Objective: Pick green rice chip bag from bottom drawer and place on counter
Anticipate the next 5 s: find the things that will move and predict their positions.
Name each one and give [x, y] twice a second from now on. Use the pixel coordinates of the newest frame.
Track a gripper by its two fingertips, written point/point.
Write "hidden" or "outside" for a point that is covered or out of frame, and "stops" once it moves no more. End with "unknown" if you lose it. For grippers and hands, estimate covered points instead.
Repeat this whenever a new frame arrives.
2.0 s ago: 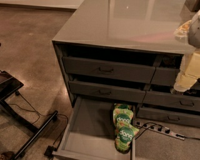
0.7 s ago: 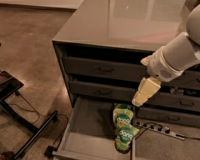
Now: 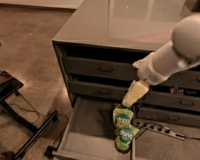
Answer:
robot gripper: [125, 104]/[133, 65] [113, 107]/[127, 76] [107, 107]/[124, 79] [111, 109]/[128, 84] [119, 115]/[138, 98] [124, 117]/[143, 106] [126, 118]/[145, 110] [130, 122]/[148, 118] [131, 124]/[149, 121] [126, 126]/[144, 124] [120, 128]/[138, 127]

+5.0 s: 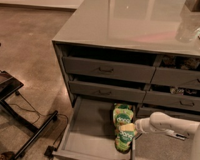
robot gripper: [120, 128]/[138, 127] [121, 128]/[139, 127] [118, 128]/[137, 127] [118, 126]/[135, 126] [117, 125]/[134, 126] [116, 124]/[133, 126] [116, 124]/[133, 126] [116, 125]/[133, 127] [116, 126]/[133, 127] [116, 127]/[133, 127] [117, 128]/[132, 128]

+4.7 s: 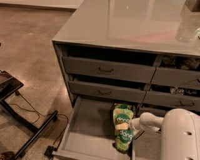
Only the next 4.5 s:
green rice chip bag: [125, 137] [124, 138] [121, 140] [119, 140] [120, 138] [122, 136] [126, 136] [128, 135] [127, 135] [126, 135]
robot gripper: [116, 128]/[132, 128] [117, 128]/[132, 128] [120, 128]/[128, 128] [122, 128]/[125, 129] [124, 127]/[126, 128] [126, 127]/[128, 128] [129, 127]/[130, 130] [130, 128]/[132, 131] stops

